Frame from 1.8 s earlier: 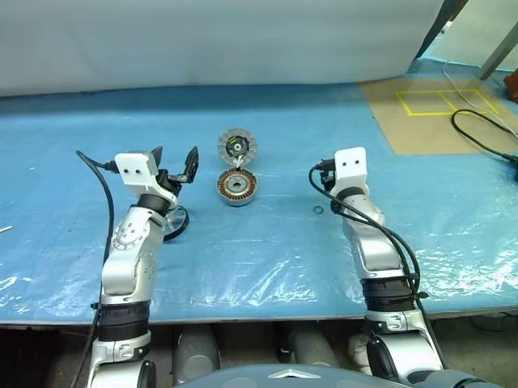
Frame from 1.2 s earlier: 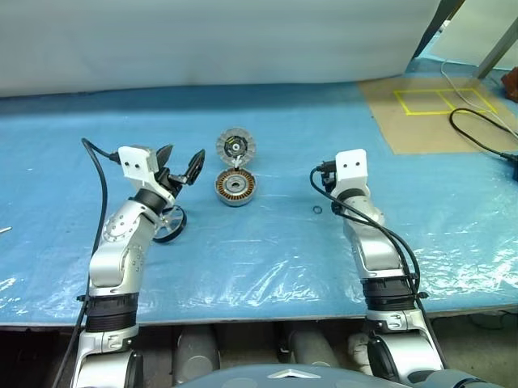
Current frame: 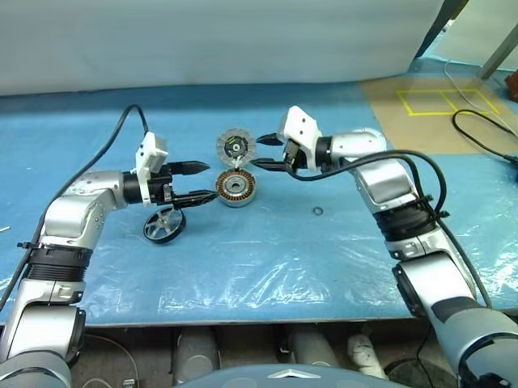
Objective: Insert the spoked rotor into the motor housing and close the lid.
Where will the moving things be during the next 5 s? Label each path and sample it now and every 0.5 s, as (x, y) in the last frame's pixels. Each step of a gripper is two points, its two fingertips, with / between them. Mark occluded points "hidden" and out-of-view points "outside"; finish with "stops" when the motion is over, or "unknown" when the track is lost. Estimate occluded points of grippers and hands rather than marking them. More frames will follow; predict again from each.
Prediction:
motor housing with copper coils: (236, 187) (236, 187) (236, 187) (236, 187) (236, 187) (240, 188) (245, 203) stops
round gray lid with circuit board: (236, 146) (237, 146) (238, 146) (239, 145) (239, 145) (240, 146) (233, 162) stops
left gripper: (210, 167)/(219, 194) (209, 179)/(219, 207) (208, 191)/(219, 219) (207, 201)/(220, 230) (213, 207)/(225, 234) (215, 208)/(227, 236) (215, 208)/(227, 237) (219, 209)/(230, 238) stops
right gripper: (250, 162)/(256, 141) (246, 179)/(249, 157) (241, 196)/(242, 173) (238, 210)/(237, 186) (246, 212)/(242, 189) (246, 208)/(244, 196) (255, 221)/(251, 208) (257, 225)/(252, 210) (257, 227)/(251, 208) (255, 231)/(249, 208) (259, 233)/(253, 209)

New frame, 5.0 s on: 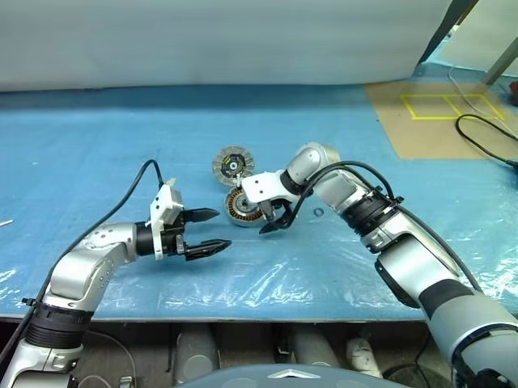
motor housing with copper coils: (244, 207) (246, 206) (253, 211) (257, 220) (253, 219) (251, 219) (252, 220) stops
round gray lid with circuit board: (233, 166) (235, 164) (243, 167) (251, 175) (248, 175) (244, 175) (245, 176) stops
left gripper: (220, 213)/(231, 242) (221, 213)/(232, 242) (224, 215)/(236, 244) (230, 217)/(240, 248) (229, 220)/(239, 250) (228, 218)/(239, 248) (228, 215)/(240, 245) (231, 217)/(242, 248) (234, 213)/(245, 244) stops
right gripper: (259, 233)/(253, 209) (255, 227)/(252, 210) (258, 229)/(256, 216) (261, 238)/(259, 226) (256, 238)/(254, 225) (252, 245)/(248, 224) (252, 236)/(247, 208) (277, 216)/(279, 183) (299, 216)/(315, 195) (313, 217)/(337, 204) (317, 219)/(333, 208)

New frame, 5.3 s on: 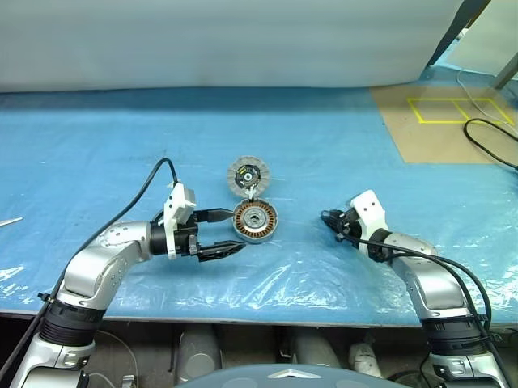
small metal washer: (325, 214) (307, 200) (258, 211) (255, 214) stops
left gripper: (235, 213)/(246, 244) (234, 213)/(245, 243) (223, 216)/(234, 246) (220, 215)/(233, 246) stops
right gripper: (321, 217)/(326, 211) (303, 204)/(308, 196) (254, 216)/(258, 206) (252, 218)/(255, 209) (254, 220)/(256, 211) (254, 220)/(256, 211) (254, 220)/(256, 210) (251, 217)/(254, 205) (248, 211)/(250, 202) (247, 214)/(250, 209) (245, 214)/(247, 210)

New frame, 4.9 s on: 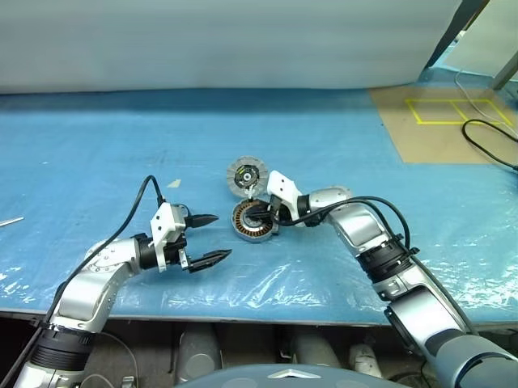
left gripper: (219, 217)/(232, 251) (220, 217)/(234, 249) (220, 217)/(234, 251) (215, 214)/(230, 246) (193, 199)/(207, 230) (176, 203)/(176, 234) (169, 207)/(162, 238) (176, 202)/(172, 234) (178, 200)/(176, 230) (180, 200)/(176, 231) (181, 201)/(178, 226)
right gripper: (245, 216)/(248, 212) (242, 208)/(244, 205) (248, 218)/(250, 215) (248, 216)/(250, 213) (260, 209)/(262, 206) (271, 217)/(272, 214) (278, 223)/(279, 220) (274, 224)/(274, 221) (275, 226)/(276, 222) stops

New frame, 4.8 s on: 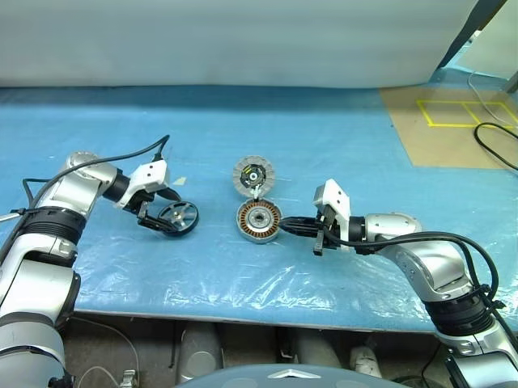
spoked rotor: (178, 219) (177, 219) (176, 219) (175, 221) (178, 219) (185, 217) (224, 196) (238, 204) (253, 211) stops
left gripper: (181, 200)/(178, 230) (181, 202)/(178, 221) (180, 205)/(177, 222) (178, 209)/(175, 228) (180, 211)/(178, 223) (187, 211)/(185, 221) (223, 188)/(222, 201) (237, 195)/(235, 208) (251, 202)/(248, 215) stops
right gripper: (278, 225)/(278, 221) (278, 225)/(279, 221) (278, 225)/(279, 222) (279, 226)/(280, 222) (280, 225)/(281, 221) (282, 221)/(282, 217) (294, 210)/(295, 207) (297, 213)/(298, 210) (301, 216)/(302, 213) stops

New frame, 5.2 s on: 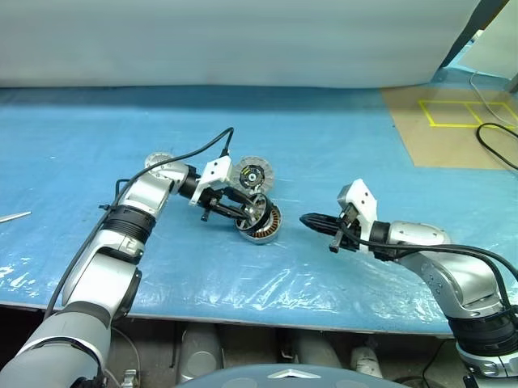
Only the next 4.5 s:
round gray lid with circuit board: (253, 177) (261, 178) (262, 178) (262, 178) (256, 179) (256, 179) (256, 179) (256, 179) (260, 179) (268, 179)
spoked rotor: (254, 213) (260, 219) (258, 221) (259, 221) (253, 221) (252, 221) (252, 221) (253, 221) (256, 223) (261, 221)
left gripper: (253, 205)/(248, 217) (253, 197)/(248, 219) (252, 186)/(247, 211) (233, 197)/(238, 222) (221, 212)/(231, 235) (218, 198)/(228, 218) (215, 184)/(225, 200) (217, 173)/(224, 181) (238, 166)/(240, 168) (258, 166)/(259, 169)
right gripper: (299, 220)/(300, 217) (298, 221)/(299, 217) (296, 221)/(297, 218) (274, 206)/(275, 203) (251, 213)/(252, 209) (252, 214)/(253, 211) (253, 215)/(253, 212) (250, 213)/(251, 209) (242, 218)/(243, 215) (262, 241)/(263, 238)

